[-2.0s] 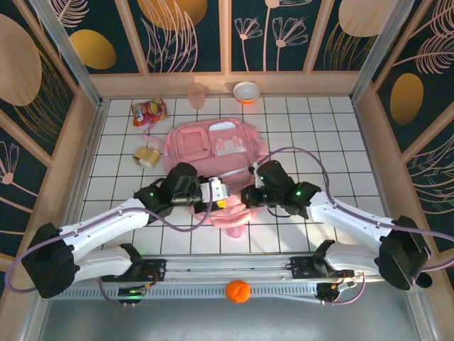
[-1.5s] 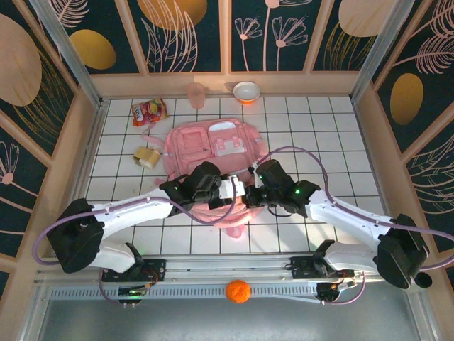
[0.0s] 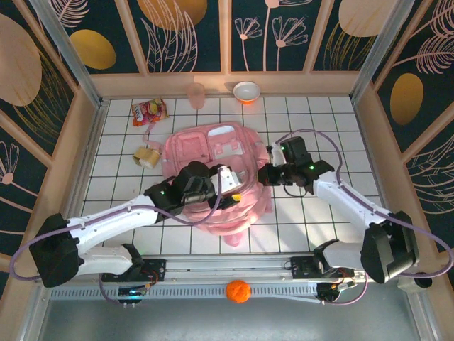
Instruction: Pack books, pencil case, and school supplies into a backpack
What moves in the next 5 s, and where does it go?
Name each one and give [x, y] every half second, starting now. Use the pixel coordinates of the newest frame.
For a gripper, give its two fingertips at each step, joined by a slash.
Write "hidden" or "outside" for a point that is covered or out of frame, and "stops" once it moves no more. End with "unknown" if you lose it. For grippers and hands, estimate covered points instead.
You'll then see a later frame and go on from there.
robot's left gripper: [231, 175]/[240, 195] [243, 187]/[246, 193] [237, 203]/[238, 203] [230, 201]/[230, 201] [226, 197]/[226, 197] [226, 197]/[226, 197] [227, 196]/[227, 197] [228, 198]/[228, 198] [231, 200]/[231, 201] [222, 180]/[228, 201] [228, 193]/[228, 193]
robot's right gripper: [258, 176]/[258, 176] [255, 181]/[255, 181] [268, 165]/[268, 165] [263, 168]/[270, 166] [253, 193]/[256, 183] [247, 188]/[249, 182] [253, 179]/[253, 179] [255, 170]/[255, 170] [266, 160]/[266, 160] [267, 164]/[273, 157] [264, 175]/[270, 167]

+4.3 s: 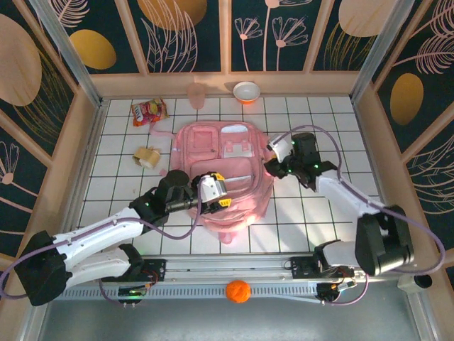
robot's left gripper: [224, 181]/[230, 199] [225, 186]/[229, 200] [225, 183]/[225, 184] [219, 178]/[223, 192] [220, 180]/[222, 194] [217, 183]/[217, 184] [215, 187]/[215, 187] [215, 187]/[215, 188] [215, 186]/[215, 187] [216, 181]/[216, 182] [217, 176]/[217, 176]
robot's right gripper: [266, 162]/[272, 157] [266, 173]/[272, 165] [259, 181]/[263, 171] [256, 178]/[259, 168] [255, 178]/[258, 169] [259, 179]/[262, 169] [251, 177]/[252, 167] [247, 181]/[248, 175] [248, 181]/[248, 179] stops

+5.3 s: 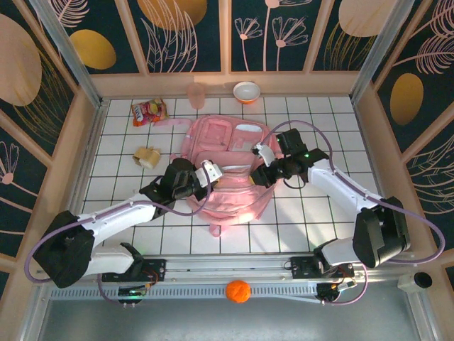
robot's left gripper: [217, 175]/[217, 175] [214, 178]/[215, 178] [214, 180]/[214, 180] [214, 179]/[214, 180] [215, 178]/[215, 178] [224, 179]/[224, 179] [222, 184]/[222, 184] [223, 186]/[223, 187] [222, 186]/[222, 186] [220, 180]/[223, 187] [209, 181]/[218, 187]
robot's right gripper: [250, 177]/[250, 176] [245, 182]/[246, 182] [243, 187]/[245, 185] [243, 190]/[245, 188] [243, 186]/[243, 186] [230, 186]/[230, 186] [244, 175]/[253, 163] [239, 179]/[243, 167] [242, 185]/[243, 169] [240, 181]/[240, 181] [234, 183]/[234, 182]

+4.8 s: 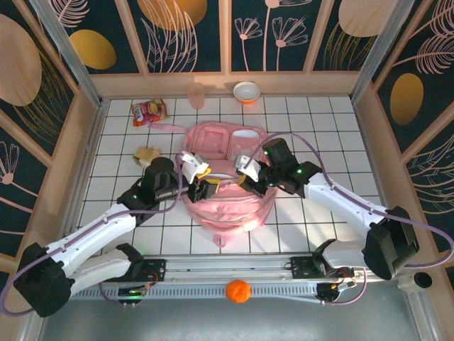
pink backpack: [228, 176] [226, 177] [226, 177] [227, 177] [239, 180] [240, 179] [242, 180] [241, 177] [239, 177] stops
robot's left gripper: [211, 171]/[219, 181] [210, 188]/[219, 191] [217, 188]/[221, 189] [215, 187]/[215, 187] [192, 177]/[193, 177] [160, 165]/[176, 161] [149, 155]/[165, 148] [141, 156]/[158, 147] [136, 167]/[153, 149] [140, 162]/[154, 143] [141, 163]/[151, 150]
robot's right gripper: [238, 182]/[238, 181] [230, 183]/[230, 183] [230, 184]/[230, 183] [232, 182]/[232, 182] [249, 178]/[249, 177] [251, 175]/[251, 174] [254, 175]/[254, 175] [252, 170]/[252, 169] [248, 165]/[248, 164] [245, 168]/[245, 167] [245, 168]/[245, 168]

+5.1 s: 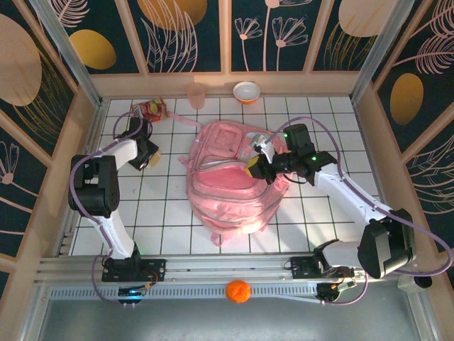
pink backpack: [236, 177] [234, 175] [231, 172] [229, 170] [228, 170] [228, 170] [228, 171] [230, 173] stops
tan cup: [148, 156] [146, 150] [186, 165] [211, 175] [224, 166] [223, 166] [223, 169] [226, 177] hidden hidden hidden
robot's left gripper: [141, 162]/[150, 151] [139, 156]/[147, 142] [180, 172]/[188, 159] [204, 179]/[214, 167] [210, 171]/[223, 153] [213, 173]/[218, 167] [223, 169]/[227, 164] [190, 167]/[202, 158] [186, 161]/[203, 162] [192, 183]/[199, 184] [198, 183]/[210, 191]
robot's right gripper: [245, 168]/[245, 168] [243, 161]/[243, 161] [236, 156]/[236, 156] [233, 154]/[234, 154] [232, 156]/[232, 155] [231, 159]/[231, 159] [230, 162]/[231, 162] [238, 176]/[239, 174] [238, 172]/[250, 167] [243, 193]/[256, 198] [256, 175]/[270, 179]

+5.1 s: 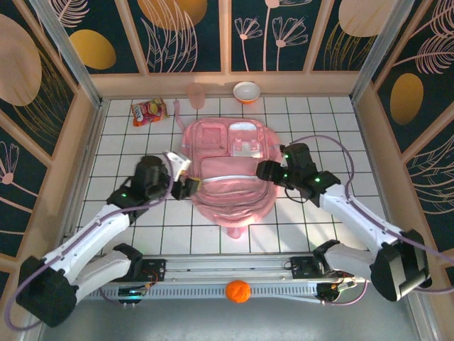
robot's left gripper: [186, 171]/[199, 180] [189, 171]/[193, 189] [197, 179]/[197, 190] [196, 186]/[196, 187] [201, 193]/[201, 193] [201, 197]/[202, 197] [202, 198]/[202, 198] [205, 198]/[205, 198] [215, 198]/[219, 204] [204, 171]/[209, 195] [220, 186]/[216, 202]
robot's right gripper: [258, 169]/[273, 172] [254, 173]/[264, 173] [251, 175]/[259, 174] [236, 188]/[244, 181] [230, 195]/[234, 182] [227, 200]/[229, 185] [223, 204]/[224, 193] [223, 189]/[223, 188] [226, 186]/[226, 185] [237, 195]/[237, 194] [238, 195]/[238, 194]

